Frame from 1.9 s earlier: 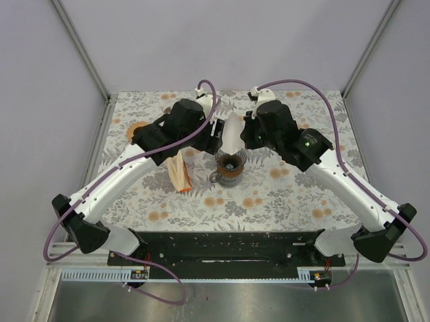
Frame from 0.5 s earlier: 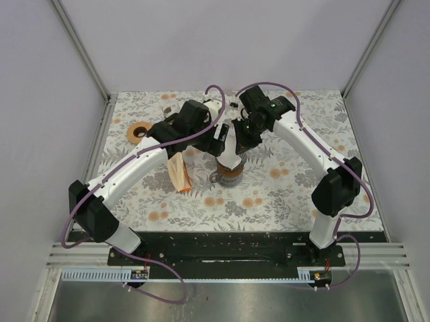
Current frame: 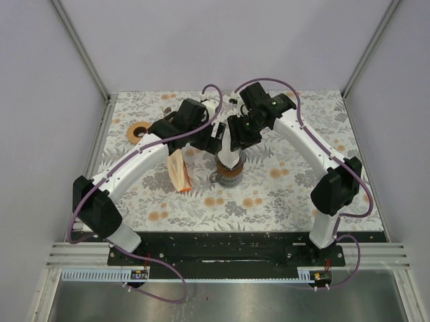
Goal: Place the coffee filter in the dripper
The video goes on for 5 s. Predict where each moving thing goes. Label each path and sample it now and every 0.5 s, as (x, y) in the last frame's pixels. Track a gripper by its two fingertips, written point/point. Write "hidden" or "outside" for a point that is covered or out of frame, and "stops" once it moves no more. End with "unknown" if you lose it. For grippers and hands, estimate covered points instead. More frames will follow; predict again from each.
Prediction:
robot's left gripper: (202, 140)/(221, 148) (193, 133)/(212, 138) (198, 146)/(216, 147) (203, 153)/(218, 153) (209, 155)/(214, 155) (212, 154)/(213, 154) (212, 155)/(213, 155) (212, 155)/(213, 155) (212, 154)/(212, 154) (212, 154)/(212, 154) (211, 150)/(212, 150)
robot's right gripper: (232, 150)/(242, 148) (229, 135)/(229, 135) (225, 160)/(225, 160) (225, 164)/(225, 164) (223, 163)/(223, 163) (220, 157)/(222, 156) (216, 159)/(228, 146) (215, 177)/(219, 160) (217, 170)/(218, 168) (219, 181)/(222, 165) (219, 167)/(219, 165)

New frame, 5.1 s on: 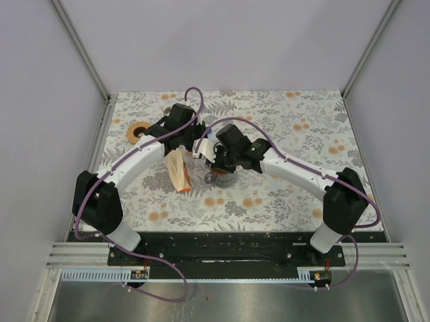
robot's left gripper: (211, 149)/(212, 149) (212, 153)/(213, 153) (213, 154)/(213, 154) (211, 154)/(215, 154) (210, 154)/(216, 154) (209, 158)/(216, 159) (209, 158)/(216, 159) (207, 155)/(219, 157) (204, 150)/(221, 153) (185, 132)/(204, 135) (142, 123)/(162, 120)
robot's right gripper: (219, 167)/(219, 165) (220, 182)/(223, 165) (217, 181)/(222, 159) (228, 155)/(242, 140) (229, 150)/(246, 140) (231, 159)/(247, 151) (231, 159)/(246, 151) (228, 156)/(243, 147) (228, 152)/(243, 142) (224, 141)/(237, 128) (197, 185)/(198, 170)

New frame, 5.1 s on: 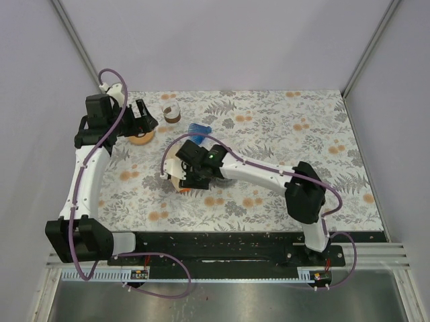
white paper coffee filter: (226, 155) (226, 152) (240, 146) (250, 136) (261, 124) (266, 118) (267, 117) (267, 117) (267, 117) hidden (267, 117)
grey glass server with wood-collared dripper: (224, 168) (225, 167) (238, 160) (248, 151) (259, 139) (262, 135) stops
small clear carafe with brown band: (171, 113) (171, 113) (171, 113) (171, 113) (171, 113) (171, 113) (171, 113) (171, 113) (171, 114) (170, 108) (192, 130)
robot's left gripper: (137, 126)/(157, 122) (140, 127)/(159, 123) (140, 126)/(159, 122) (141, 126)/(160, 122) (141, 126)/(160, 122) (143, 127)/(161, 123) (150, 120)/(169, 116) (150, 105)/(169, 102) (161, 113)/(167, 113) (160, 109)/(161, 109) (193, 111)/(194, 111)
robot's right gripper: (199, 186)/(199, 174) (207, 183)/(206, 176) (227, 185)/(226, 179) (239, 174)/(239, 168) (250, 163)/(252, 157) (260, 158)/(262, 151) (241, 164)/(246, 149) (228, 153)/(237, 134) (229, 153)/(239, 134) (228, 152)/(239, 133) (247, 124)/(269, 109)

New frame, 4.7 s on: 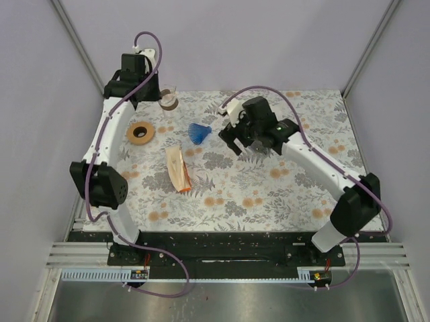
small clear carafe with brown band: (169, 101) (214, 156) (218, 174) stops
wooden ring holder: (140, 133) (140, 133) (140, 133) (140, 133) (140, 133) (140, 133) (140, 133) (141, 133) (148, 130) (170, 119) (215, 153)
robot's left gripper: (160, 95)/(161, 95) (212, 147)/(212, 147) (217, 165)/(217, 165) (212, 153)/(224, 166) (153, 110)/(176, 110) (126, 141)/(144, 134) (121, 141)/(137, 134) (130, 140)/(135, 137) (133, 136)/(140, 133) (158, 117)/(166, 116) (204, 144)/(211, 149)
robot's right gripper: (229, 145)/(243, 127) (263, 118)/(288, 108) (264, 126)/(288, 116) (260, 126)/(283, 115) (258, 130)/(280, 118) (257, 131)/(280, 119) (256, 132)/(278, 119) (255, 132)/(277, 118) (255, 132)/(276, 119) (256, 132)/(278, 118) (266, 130)/(291, 120)

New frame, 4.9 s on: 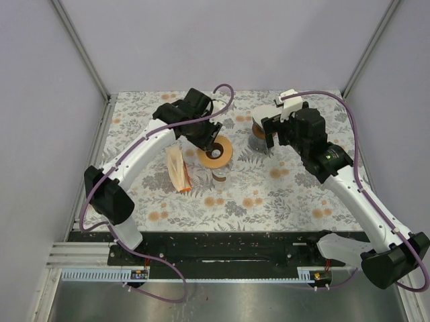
wooden ring holder: (215, 152) (218, 161) stops
blue ribbed cone dripper: hidden hidden hidden hidden (199, 133) (199, 133) hidden hidden hidden (203, 148) (206, 150)
robot's left gripper: (203, 143)/(211, 148) (208, 152)/(215, 157) (210, 154)/(216, 160) (207, 149)/(221, 161) (190, 122)/(208, 124) (192, 132)/(208, 129) (202, 133)/(203, 133) (199, 130)/(199, 130) (200, 121)/(200, 121) (195, 158)/(195, 158) (196, 159)/(196, 159)
robot's right gripper: (266, 130)/(291, 120) (266, 130)/(290, 120) (264, 131)/(288, 120) (264, 131)/(288, 120) (263, 132)/(287, 121) (263, 132)/(287, 121) (263, 132)/(287, 120) (261, 133)/(284, 121) (259, 100)/(284, 93) (224, 108)/(241, 98) (209, 148)/(222, 136)

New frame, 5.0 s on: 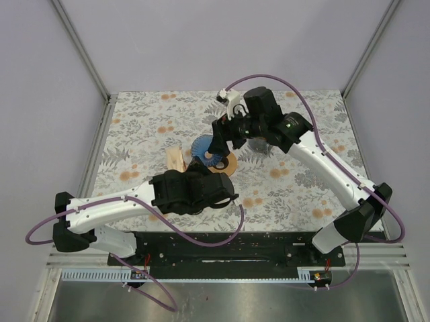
blue ribbed cone dripper: (206, 150) (210, 147) (220, 150) (219, 155) (219, 156) (217, 157) (217, 156) (218, 155) (219, 154) stops
robot's left gripper: (197, 159)/(197, 159) (204, 152)/(196, 164) (178, 114)/(187, 145) (185, 138)/(199, 147) (196, 152)/(207, 153) (206, 158)/(210, 158) (206, 158)/(207, 158) (206, 158)/(208, 158) (209, 157)/(210, 157) (212, 154)/(212, 154) (204, 149)/(215, 149)
robot's right gripper: (209, 150)/(221, 139) (215, 142)/(215, 142) (226, 144)/(226, 144) (224, 154)/(224, 154) (225, 155)/(225, 155) (224, 156)/(224, 155) (219, 156)/(229, 150) (225, 152)/(226, 152) (227, 150)/(227, 150) (228, 149)/(228, 149) (228, 150)/(231, 149)

